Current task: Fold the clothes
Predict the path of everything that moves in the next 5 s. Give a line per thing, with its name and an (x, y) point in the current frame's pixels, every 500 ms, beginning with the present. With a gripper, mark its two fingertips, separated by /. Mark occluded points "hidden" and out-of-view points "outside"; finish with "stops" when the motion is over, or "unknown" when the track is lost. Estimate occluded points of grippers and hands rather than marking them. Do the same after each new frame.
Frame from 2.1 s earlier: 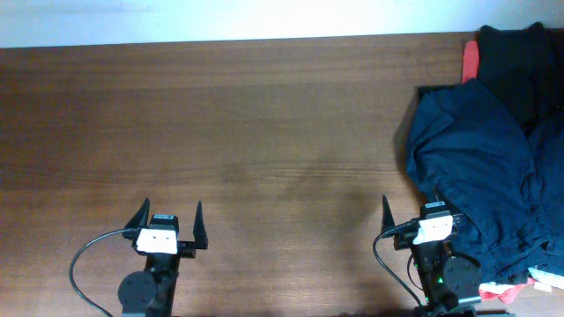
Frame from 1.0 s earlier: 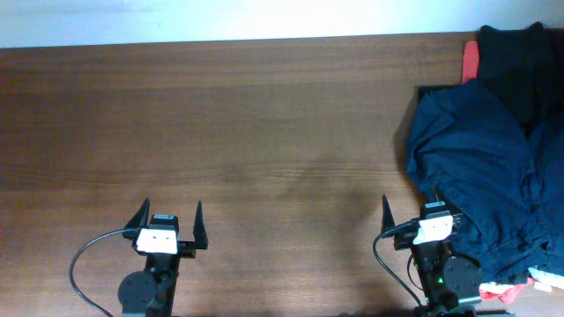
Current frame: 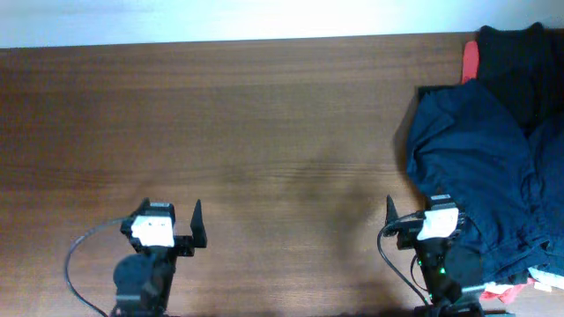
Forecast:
navy blue shorts: (496, 177) (496, 177) (496, 177) (469, 170) (434, 160) (414, 164) (398, 170) (398, 170) (386, 159) (288, 148) (261, 145)
robot's left gripper: (149, 201)/(196, 202) (148, 179)/(195, 179) (153, 170)/(198, 171) (153, 170)/(198, 171) (153, 170)/(199, 171) (209, 175)/(247, 181) (308, 210)/(340, 213) (355, 218)/(369, 218) (311, 197)/(311, 197) (167, 142)/(167, 142) (119, 148)/(145, 125)
robot's right gripper: (389, 196)/(436, 190) (406, 159)/(453, 157) (396, 146)/(423, 146) (394, 115)/(394, 115) (303, 108)/(342, 99) (416, 143)/(461, 152) (426, 147)/(472, 158) stops

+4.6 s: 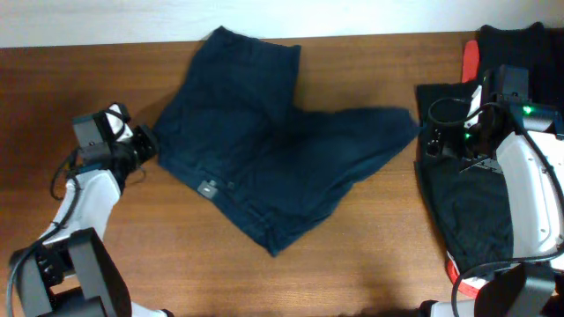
navy blue shorts: (269, 145) (259, 145) (248, 144) (240, 146) (239, 152) (250, 159) (260, 166) (263, 166) (266, 167) (266, 155) (267, 147)
robot's left gripper: (156, 136)/(156, 136) (134, 176)/(160, 150) (197, 227)/(225, 204) (219, 227)/(219, 227) (201, 228)/(201, 228) (160, 228)/(180, 210) (165, 231)/(186, 212) (165, 210)/(181, 196) (182, 185)/(189, 181) (182, 148)/(189, 144) (184, 198)/(195, 191)
robot's right gripper: (431, 147)/(476, 160) (428, 147)/(473, 160) (415, 149)/(456, 163) (375, 151)/(411, 161) (364, 154)/(386, 160) (366, 173)/(366, 173) (401, 207)/(402, 207) (396, 219)/(396, 219) (389, 215)/(390, 215) (385, 205)/(385, 206) (380, 190)/(381, 190)

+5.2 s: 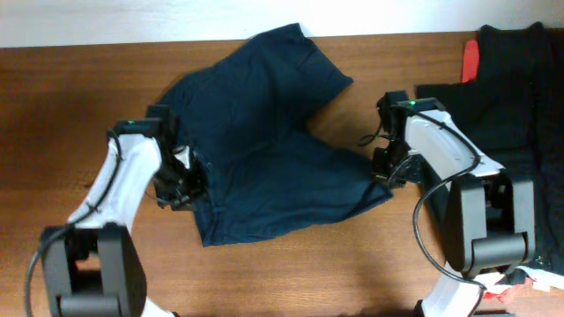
navy blue shorts: (267, 147) (268, 146) (269, 146) (277, 153) (279, 157) (279, 151) (279, 151) (274, 152) (261, 157) (250, 161) (243, 160)
robot's left gripper: (196, 207)/(208, 201) (214, 244)/(231, 222) (214, 242)/(215, 242) (203, 220)/(203, 220) (179, 197)/(181, 191) (170, 176)/(180, 147) (171, 203)/(193, 172) (193, 196)/(196, 192) (175, 183)/(175, 183) (168, 161)/(168, 161) (161, 150)/(161, 150)
robot's right gripper: (390, 188)/(391, 188) (397, 188)/(397, 188) (395, 183)/(395, 183) (433, 138)/(434, 138) (350, 88)/(350, 88) (315, 73)/(349, 67) (348, 125)/(368, 123) (358, 121)/(380, 119) (331, 131)/(331, 131) (244, 206)/(244, 206) (284, 155)/(288, 154)

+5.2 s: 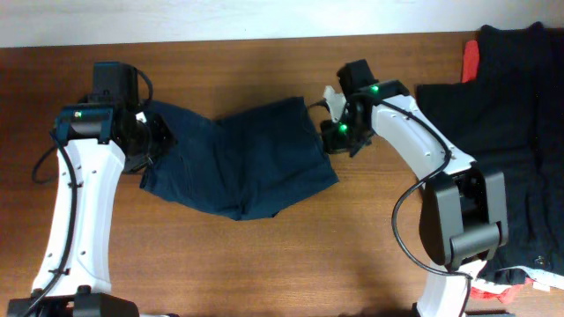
navy blue shorts: (241, 160) (259, 162) (267, 163) (268, 163) (270, 175) (274, 190) (290, 191) (296, 190) (236, 176) (177, 162) (125, 150)
robot's left gripper: (161, 149)/(161, 149) (217, 140)/(217, 140) (280, 135)/(280, 135) (253, 94)/(265, 90) (231, 104)/(242, 101) (216, 174)/(228, 171) (231, 153)/(258, 152) (252, 186)/(252, 186) (107, 153)/(107, 153) (54, 146)/(97, 134) (189, 117)/(226, 112)
robot's right gripper: (325, 150)/(328, 149) (324, 176)/(327, 175) (317, 181)/(320, 180) (351, 152)/(362, 151) (289, 152)/(298, 149) (310, 197)/(320, 194) (340, 149)/(354, 146) (354, 147)/(368, 145) (367, 145)/(382, 145) stops

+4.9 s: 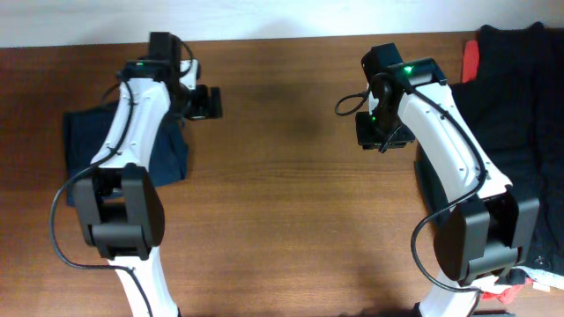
navy blue shorts: (125, 150) (115, 149) (83, 147) stops
robot's left gripper: (183, 114)/(221, 109) (179, 153)/(215, 147) (154, 161)/(190, 152) (187, 181)/(228, 181) (168, 175)/(213, 178) (131, 217)/(187, 222) (137, 246)/(190, 249) stops
robot's right gripper: (368, 146)/(382, 145) (368, 148)/(383, 147) (366, 148)/(384, 147) (399, 158)/(420, 161) (410, 156)/(435, 159) (401, 183)/(448, 185) (401, 178)/(449, 179) (396, 201)/(449, 187) (386, 192)/(435, 182) (385, 197)/(432, 187) (385, 197)/(432, 187)

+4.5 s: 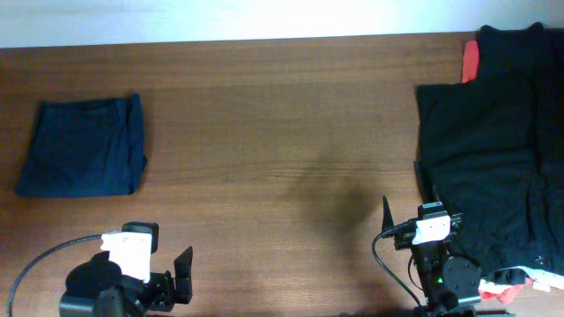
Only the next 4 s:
robot's left gripper: (137, 247)/(190, 250) (137, 247)/(190, 250) (137, 247)/(190, 250) (128, 234)/(179, 229) (132, 201)/(180, 196) (144, 203)/(191, 202) stops

